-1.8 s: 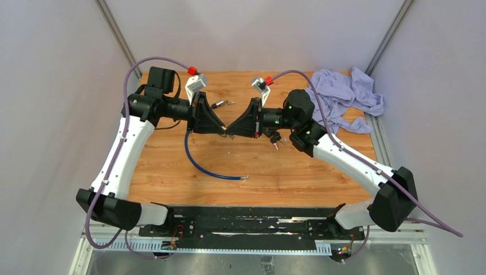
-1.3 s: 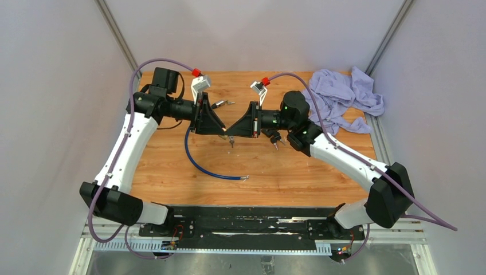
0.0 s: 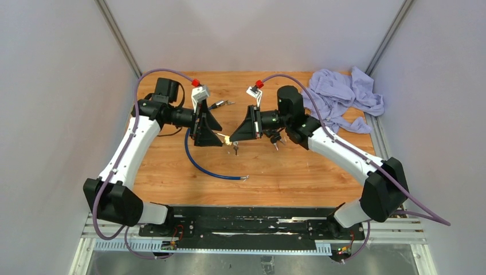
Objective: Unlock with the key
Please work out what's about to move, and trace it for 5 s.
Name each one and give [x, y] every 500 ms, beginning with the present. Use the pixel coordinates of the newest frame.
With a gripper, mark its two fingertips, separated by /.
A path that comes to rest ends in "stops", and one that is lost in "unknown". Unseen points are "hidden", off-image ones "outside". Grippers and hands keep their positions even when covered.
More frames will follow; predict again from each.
brass padlock: [223, 138] [223, 140] [222, 143] [222, 145] [223, 150] [223, 153] stops
small silver keys on a ring: [235, 147] [235, 144] [233, 151] [232, 151] [234, 154] [235, 157] [235, 157] [234, 158] [233, 159] [232, 157] [234, 155]
robot's left gripper: [222, 129]/[223, 143] [226, 140]/[225, 150] [227, 143]/[226, 150] [227, 147]/[227, 151] [228, 148]/[228, 154] [229, 150]/[228, 155] [229, 153]/[228, 156] stops
robot's right gripper: [230, 138]/[230, 138] [230, 139]/[230, 139] [226, 143]/[226, 143] [226, 144]/[226, 144] [227, 148]/[227, 148] [228, 151]/[228, 150] [228, 152]/[228, 151] [228, 152]/[228, 152] [227, 154]/[227, 154] [227, 154]/[227, 154] [230, 155]/[232, 149]

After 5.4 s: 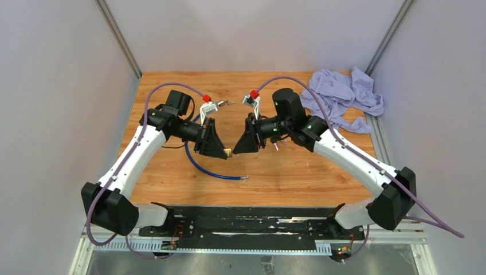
robot's left gripper: [228, 155]/[228, 156] [228, 155]/[228, 156] [226, 153]/[226, 154] [223, 150]/[224, 152] [226, 152]/[226, 154] [226, 153]/[226, 155] [227, 153]/[226, 155] [227, 155]/[226, 156] [227, 154]/[226, 156] [224, 149]/[224, 151] [222, 146]/[222, 149]

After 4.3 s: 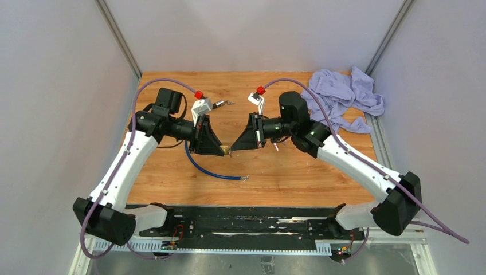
brass padlock: [219, 149] [218, 147] [216, 145] [219, 149] [220, 151] [222, 151] [222, 153] [225, 154] [228, 155] stops
robot's left gripper: [225, 151]/[225, 153] [223, 147]/[223, 150] [221, 146]/[220, 149] [226, 152]/[226, 154] [227, 154]/[226, 155] [227, 153]/[227, 155] [227, 151]/[226, 155] [217, 141]/[220, 152] [212, 141]/[215, 154] [220, 145]/[221, 161] [223, 153]/[223, 162]

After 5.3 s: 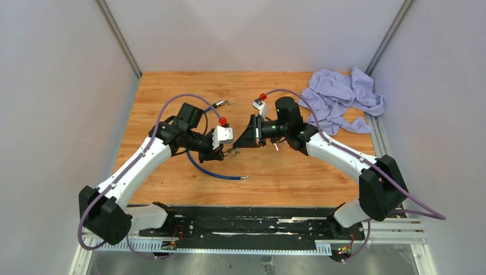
brass padlock: [229, 153] [228, 154] [229, 153] [229, 153] [228, 154] [229, 150] [234, 144] [241, 145] [242, 153] [238, 158] [238, 159]
small silver keys on a ring: [238, 153] [236, 153] [238, 153] [238, 153] [238, 157] [234, 158] [237, 149] [245, 149] [250, 159] [248, 165] [248, 165]
robot's left gripper: [224, 158]/[224, 158] [221, 159]/[221, 160] [225, 159]/[225, 160] [223, 160]/[223, 160] [223, 162]/[223, 162] [216, 155]/[216, 156] [216, 128]/[212, 151] [195, 104]/[204, 127] [187, 105]/[201, 126] [187, 111]/[200, 132] [189, 112]/[202, 133]
robot's right gripper: [234, 145]/[234, 145] [230, 148]/[234, 150] [231, 154]/[235, 153] [233, 155]/[236, 154] [232, 158]/[233, 157] [226, 156]/[227, 156] [226, 144]/[227, 144] [240, 145]/[241, 146] [244, 161]/[245, 160] [241, 164]/[243, 164] [245, 162]/[256, 161]

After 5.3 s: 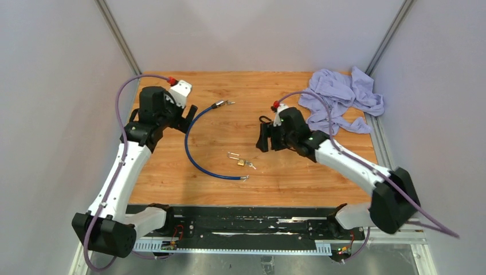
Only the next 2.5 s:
robot's left gripper: [168, 107]/[190, 118] [174, 145]/[194, 149] [173, 132]/[193, 136] [167, 134]/[189, 135] [168, 134]/[189, 136] [167, 131]/[188, 132]
robot's right gripper: [258, 144]/[273, 141] [319, 138]/[339, 142] [337, 146]/[356, 153] [334, 140]/[353, 146] [322, 148]/[341, 148] [324, 136]/[344, 138]

